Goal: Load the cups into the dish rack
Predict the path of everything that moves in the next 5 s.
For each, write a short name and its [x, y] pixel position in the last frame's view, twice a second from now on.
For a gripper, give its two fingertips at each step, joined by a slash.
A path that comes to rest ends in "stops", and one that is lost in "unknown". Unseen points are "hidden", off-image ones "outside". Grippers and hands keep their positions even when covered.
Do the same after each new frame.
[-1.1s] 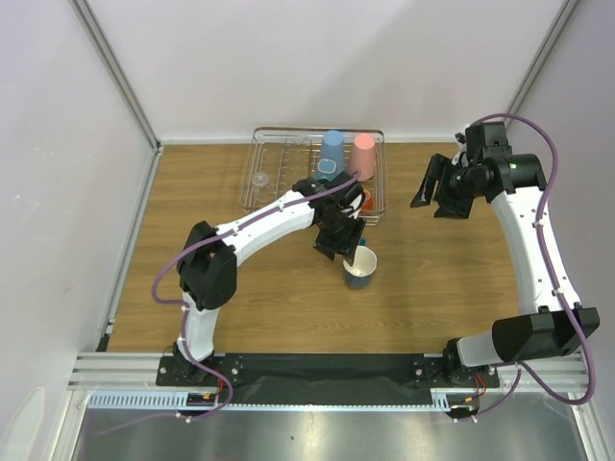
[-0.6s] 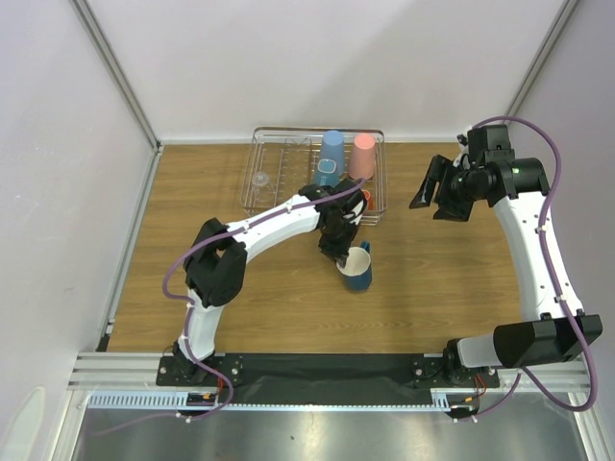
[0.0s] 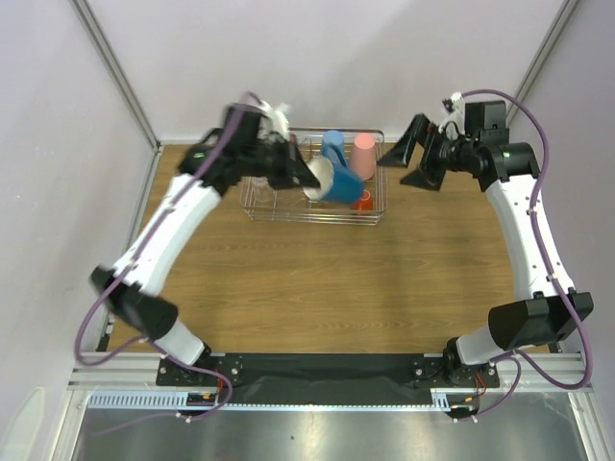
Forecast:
dark blue mug: [334, 180] [308, 138] [302, 133] [302, 137] [303, 141] [300, 150] [316, 142] [331, 158] [341, 173] [346, 180] [344, 185]
robot's left gripper: [319, 185]/[319, 185] [297, 151]/[297, 150] [293, 144]/[293, 144] [293, 148]/[293, 148] [294, 152]/[294, 152] [294, 164]/[290, 147] [259, 192]/[263, 175] [248, 210]/[260, 198] [242, 217]/[256, 206] stops
robot's right gripper: [378, 162]/[400, 179] [328, 117]/[332, 131] [311, 117]/[309, 129] [301, 124]/[300, 135] [300, 137]/[298, 143] [296, 143]/[297, 151] [311, 130]/[326, 142] [326, 154]/[352, 167] [336, 161]/[362, 175] [337, 168]/[362, 182] [337, 171]/[362, 186]

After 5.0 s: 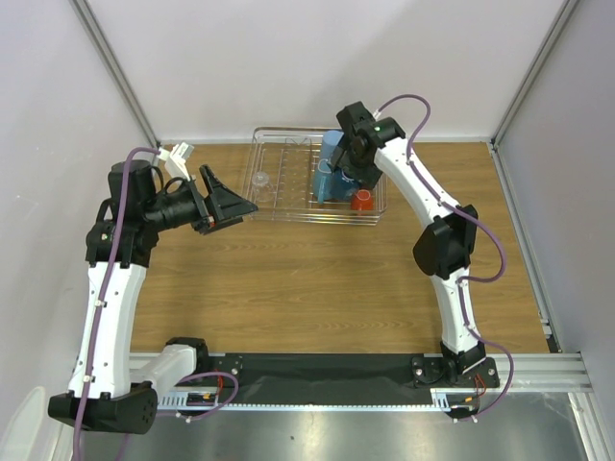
robot's right gripper: [337, 171]/[362, 186] [335, 181]/[358, 196] [334, 186]/[357, 200] [333, 190]/[356, 204] [334, 191]/[358, 204] [333, 192]/[357, 205] [334, 192]/[357, 205] [333, 192]/[357, 205] [334, 192]/[358, 205] [331, 188]/[358, 202] [331, 187]/[358, 201]

